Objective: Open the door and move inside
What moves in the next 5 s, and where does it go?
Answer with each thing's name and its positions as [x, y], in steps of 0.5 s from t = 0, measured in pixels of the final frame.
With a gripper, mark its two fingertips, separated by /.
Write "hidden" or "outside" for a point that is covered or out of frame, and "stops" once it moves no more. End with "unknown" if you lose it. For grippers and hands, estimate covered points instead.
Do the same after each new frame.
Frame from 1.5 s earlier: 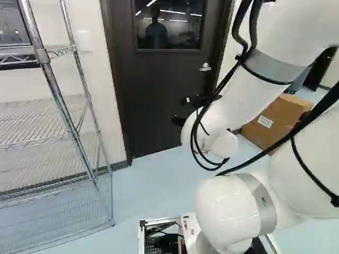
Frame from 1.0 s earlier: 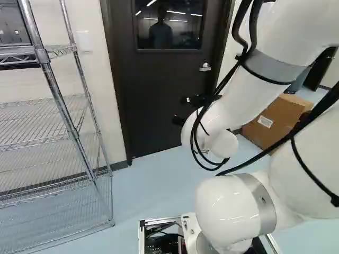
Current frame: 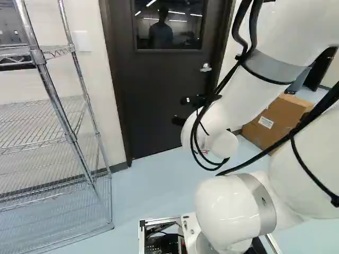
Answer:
dark door with window: [164, 71] [151, 74] [139, 77] [127, 80] [119, 85] [111, 89] stops
robot's right gripper: [175, 115]/[198, 114] [175, 115]/[198, 114] [175, 115]/[198, 114] [175, 115]/[198, 114] [175, 115]/[198, 114] [175, 115]/[198, 114] [175, 113]/[197, 112] [179, 107]/[201, 106] [181, 99]/[203, 97] [182, 91]/[203, 86] [180, 84]/[201, 76]

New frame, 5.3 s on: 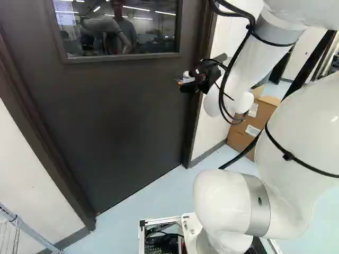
robot's right gripper: [179, 81]/[198, 71] [178, 75]/[196, 63] [176, 69]/[195, 57] [175, 66]/[193, 53] [173, 70]/[190, 58] [171, 76]/[187, 64] [167, 81]/[183, 70] [165, 87]/[181, 76] [164, 92]/[179, 82] [164, 99]/[180, 90] [165, 106]/[180, 97]

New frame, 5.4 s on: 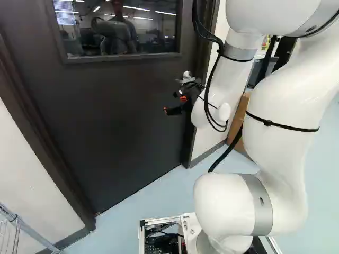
robot's right gripper: [165, 107]/[180, 98] [165, 103]/[181, 93] [165, 98]/[181, 88] [165, 93]/[182, 82] [166, 86]/[183, 75] [168, 80]/[185, 69] [168, 80]/[185, 69] [168, 84]/[184, 74] [168, 89]/[183, 79] [168, 94]/[183, 85] [166, 97]/[181, 88]

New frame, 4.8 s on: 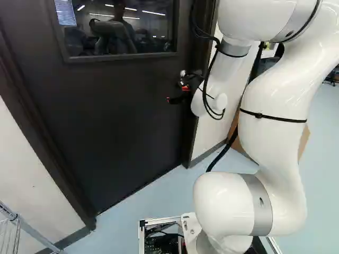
dark door with window: [109, 88] [106, 87] [104, 86] [101, 85] [99, 85] [96, 84] stops
robot's right gripper: [167, 97]/[182, 88] [164, 96]/[178, 87] [159, 95]/[173, 85] [153, 93]/[166, 84] [148, 92]/[160, 82] [142, 90]/[154, 81] [142, 91]/[153, 81] [142, 91]/[155, 82] [144, 92]/[159, 84] [147, 94]/[163, 86] [151, 95]/[168, 89]

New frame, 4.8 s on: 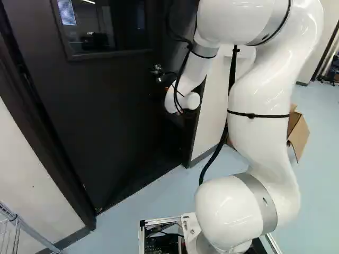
dark door with window: [95, 84] [95, 84] [95, 84] [95, 84] [95, 84] [93, 86] [91, 89] [94, 93] [98, 95] [101, 97] [101, 97]
robot's right gripper: [149, 94]/[166, 88] [154, 96]/[172, 91] [161, 97]/[181, 95] [166, 99]/[186, 98] stops

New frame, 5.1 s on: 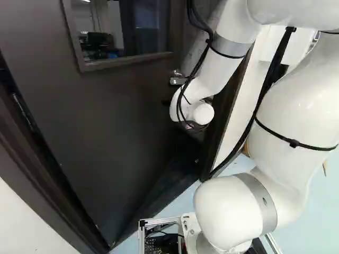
dark door with window: [101, 97] [101, 97] [101, 96] [96, 95] [93, 94] [90, 93] [86, 93] [82, 92] [78, 91] [74, 91] [70, 91]
robot's right gripper: [165, 99]/[185, 97] [161, 98]/[181, 96] [156, 97]/[176, 95] [150, 96]/[170, 94] [143, 95]/[162, 94] [135, 95]/[155, 93] [127, 96]/[147, 93] [119, 96]/[139, 93] [111, 97]/[131, 93] [102, 98]/[123, 93] [95, 99]/[116, 93]

